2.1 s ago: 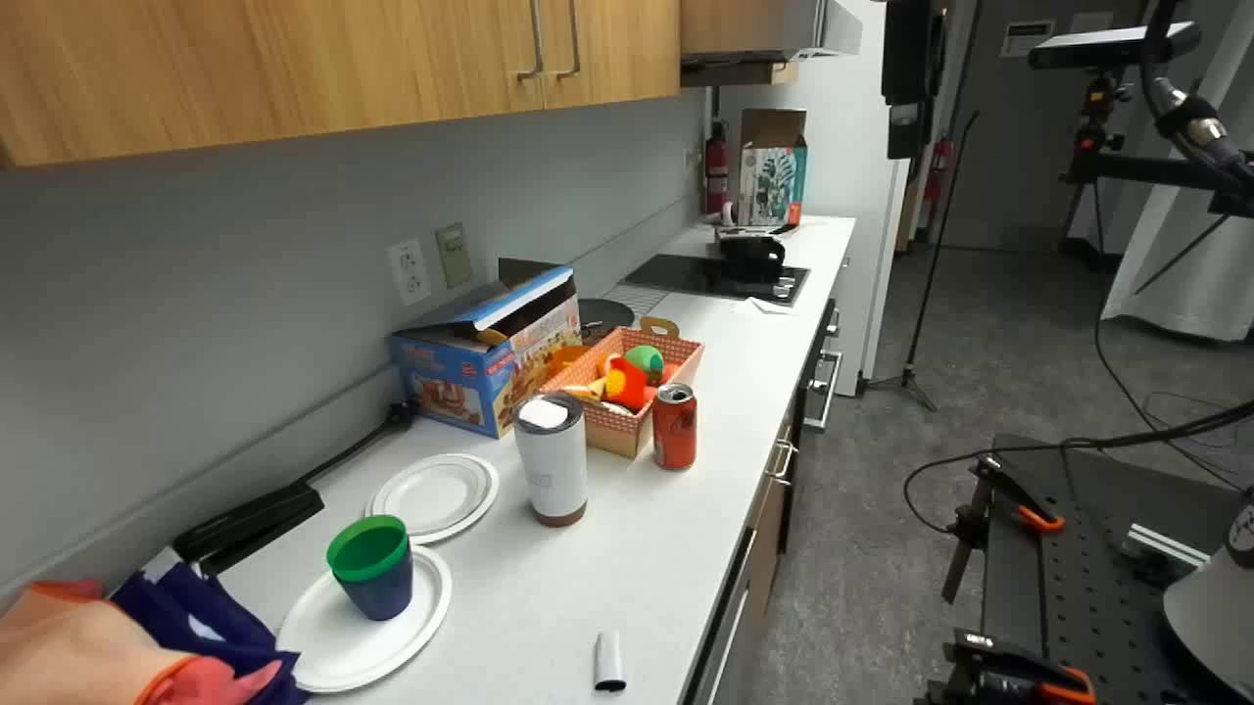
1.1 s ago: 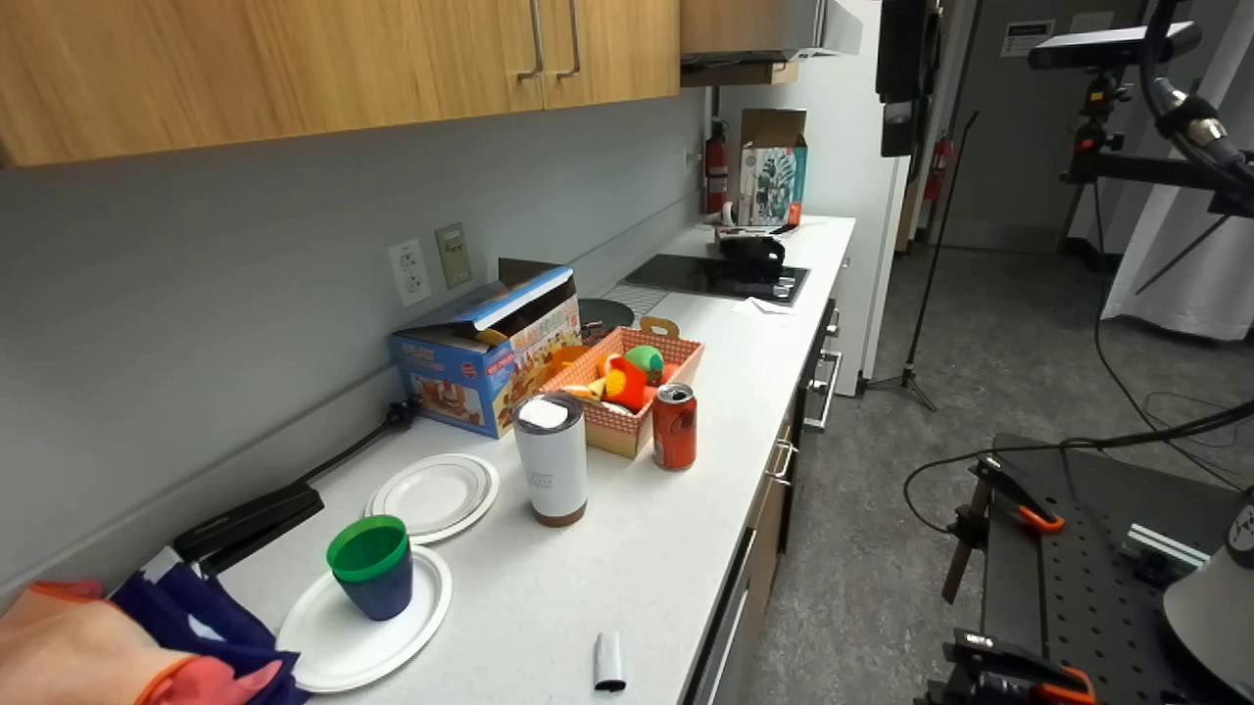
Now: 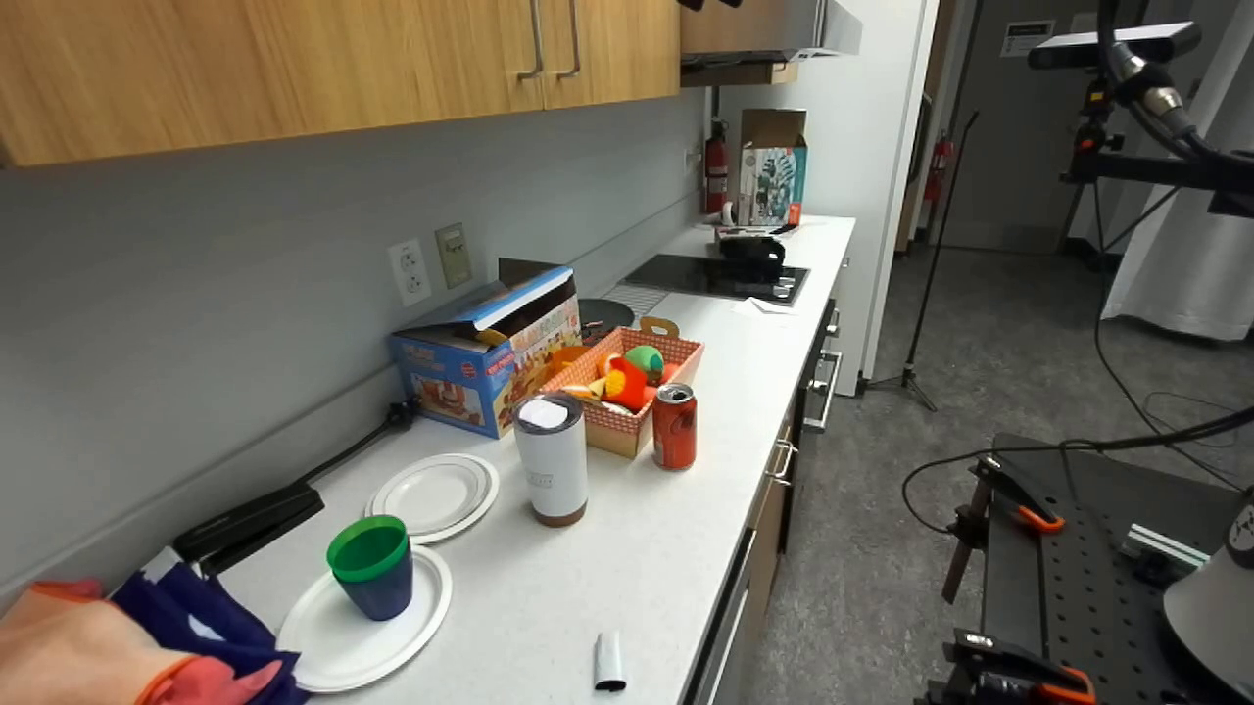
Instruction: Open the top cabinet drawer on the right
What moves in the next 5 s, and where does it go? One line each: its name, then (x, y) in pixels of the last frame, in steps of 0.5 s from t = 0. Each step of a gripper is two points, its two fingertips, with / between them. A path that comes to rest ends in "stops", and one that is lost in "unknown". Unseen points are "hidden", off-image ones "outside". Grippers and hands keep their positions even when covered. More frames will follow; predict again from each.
wooden cabinet door with metal handle: (611, 51) (611, 51) (611, 51) (611, 51) (611, 51) (611, 51) (611, 51) (612, 51) (620, 51) (639, 51) (667, 50)
gripper: (731, 2)/(694, 6) outside outside outside outside outside outside/(558, 3) (567, 4)/(561, 4) (583, 2)/(576, 3) outside outside/(698, 0)

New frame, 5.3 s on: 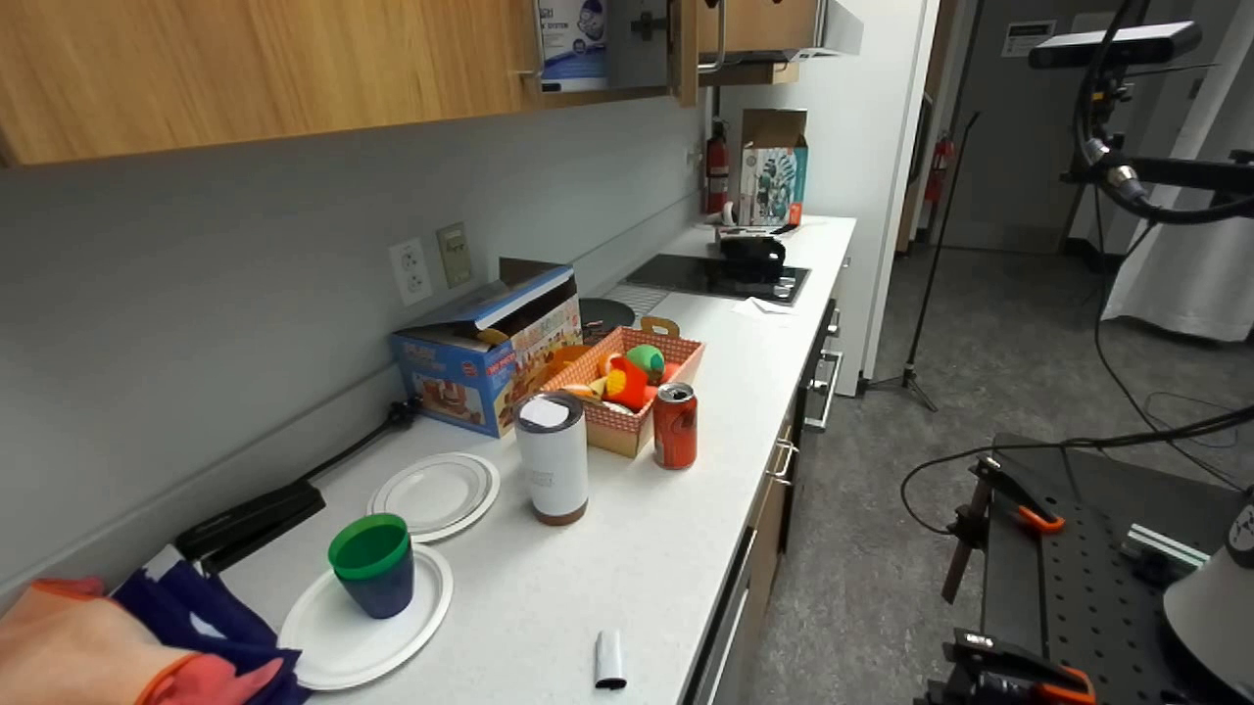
wooden cabinet door with metal handle: (686, 49) (687, 49) (688, 49) (685, 49) (683, 49) (682, 49) (693, 49) (719, 48) (745, 47) stops
gripper: outside/(712, 0) outside outside outside outside outside outside (826, 2)/outside (872, 95)/(817, 78) (927, 234)/(873, 221) (951, 252)/(895, 243)

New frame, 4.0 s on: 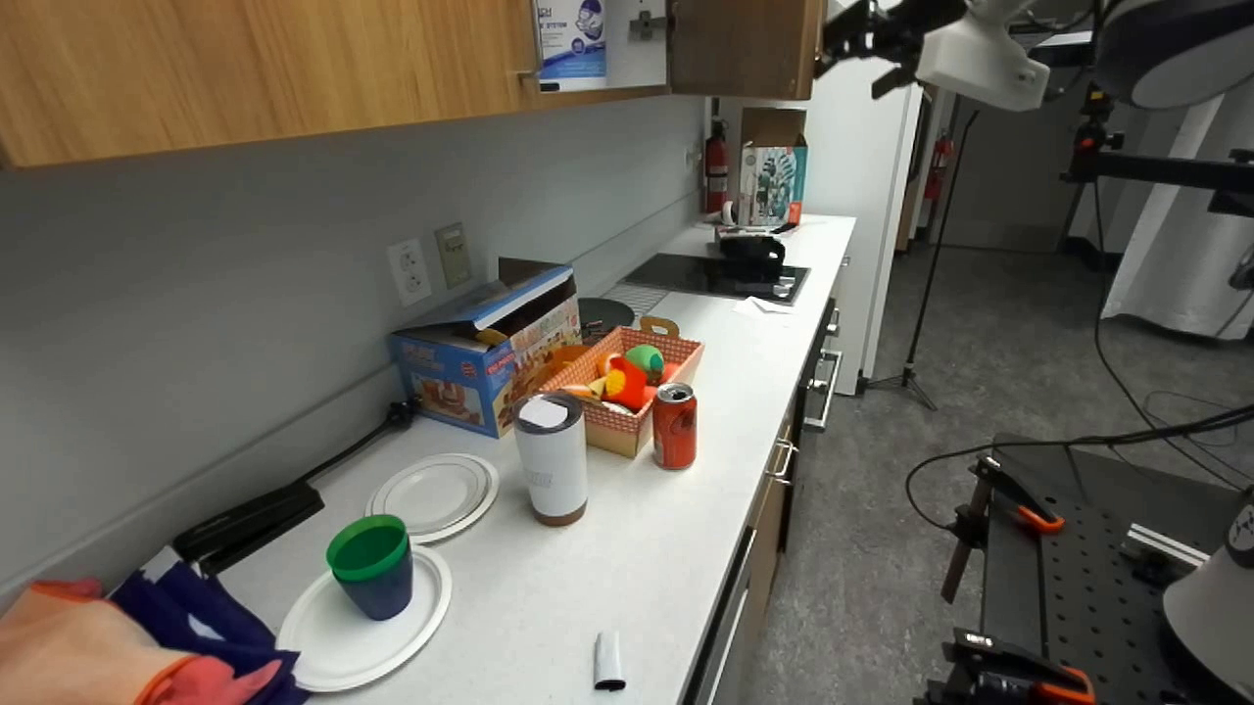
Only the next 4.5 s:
gripper: (872, 95)/(817, 78) (927, 234)/(873, 221) (951, 252)/(895, 243) (951, 251)/(895, 242) (949, 238)/(894, 236) (902, 230)/(856, 229) (792, 219)/(744, 213) (791, 190)/(742, 181) (802, 126)/(756, 105) (824, 55)/(786, 20)

